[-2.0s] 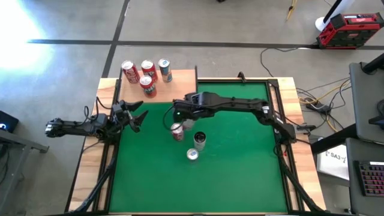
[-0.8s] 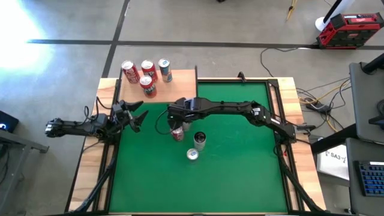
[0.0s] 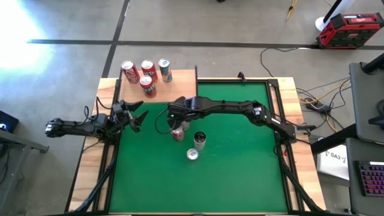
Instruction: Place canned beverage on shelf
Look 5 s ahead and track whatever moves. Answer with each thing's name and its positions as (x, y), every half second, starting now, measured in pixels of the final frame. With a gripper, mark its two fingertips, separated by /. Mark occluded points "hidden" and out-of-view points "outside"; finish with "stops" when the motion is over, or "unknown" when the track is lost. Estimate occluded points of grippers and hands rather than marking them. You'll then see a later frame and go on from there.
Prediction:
robot's right gripper: (176, 117)/(188, 111) (186, 120)/(197, 114) (196, 116)/(201, 113) (206, 113)/(209, 110) (213, 117)/(214, 112) (223, 115)/(223, 110) (235, 114)/(234, 108) (242, 113)/(242, 106) (249, 112)/(249, 105) (253, 110)/(253, 104) (248, 112)/(248, 106)

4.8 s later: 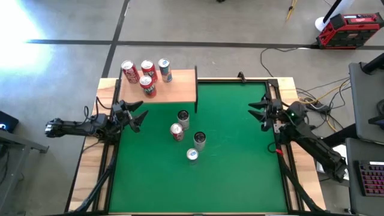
robot's left gripper: (144, 102)/(148, 110) (144, 102)/(148, 110) (144, 102)/(148, 110) (144, 103)/(149, 111) (148, 103)/(152, 108) (149, 112)/(158, 109) (160, 113)/(171, 109) (171, 115)/(183, 111) (177, 117)/(191, 113) (178, 120)/(192, 116) (180, 119)/(189, 117)

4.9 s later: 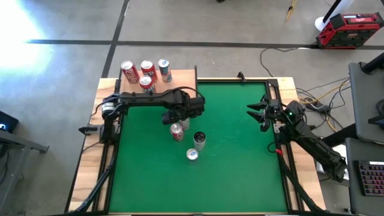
silver can with black top: (184, 121) (185, 114) (187, 102) (185, 94) (182, 87) (180, 83) (182, 82) (183, 81) (184, 80) hidden (184, 80)
robot's left gripper: (180, 120)/(189, 117) (180, 113)/(190, 113) (182, 98)/(190, 103) (180, 90)/(187, 96) (177, 84)/(184, 91) (175, 80)/(182, 86) (175, 79)/(183, 85) (173, 78)/(182, 84) (175, 85)/(186, 88) (176, 87)/(188, 89) (177, 86)/(190, 87)

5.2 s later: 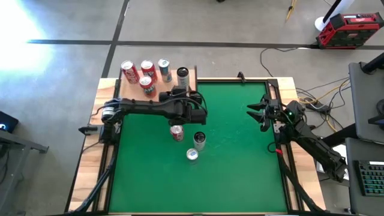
silver can with black top: (184, 80) (183, 80) (183, 79) (183, 77) (183, 74) (183, 71) stops
robot's left gripper: (176, 86)/(188, 86) (177, 82)/(189, 81) (177, 77)/(188, 77) (177, 75)/(188, 75) (178, 72)/(189, 72) (179, 69)/(190, 69) (178, 68)/(188, 67) (177, 69)/(190, 70) (172, 91)/(188, 94) (170, 123)/(186, 127) (170, 131)/(186, 134)

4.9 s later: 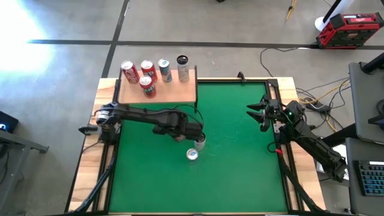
dark red soda can: (177, 132) (177, 132) (177, 132) (177, 132) hidden hidden (145, 113) (138, 105) (132, 96) (129, 91) (129, 89)
robot's left gripper: (170, 131)/(185, 134) (168, 133)/(184, 134) (170, 130)/(185, 130) (172, 130)/(182, 130) (163, 130)/(175, 131) (146, 126)/(159, 127) (137, 111)/(150, 113) (129, 100)/(142, 102) (122, 91)/(135, 94) (121, 86)/(133, 87) (121, 83)/(134, 85)

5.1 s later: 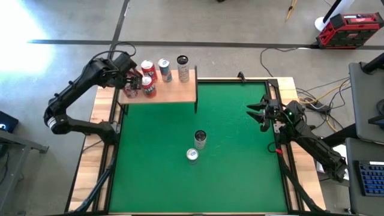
robot's left gripper: (121, 83)/(133, 85) (121, 83)/(133, 84) (121, 83)/(135, 84) (119, 92)/(135, 90) (126, 105)/(141, 103) (142, 130)/(159, 130) (166, 143)/(183, 144) (184, 155)/(200, 158) (183, 154)/(199, 156) (185, 154)/(199, 154) (187, 157)/(195, 157)

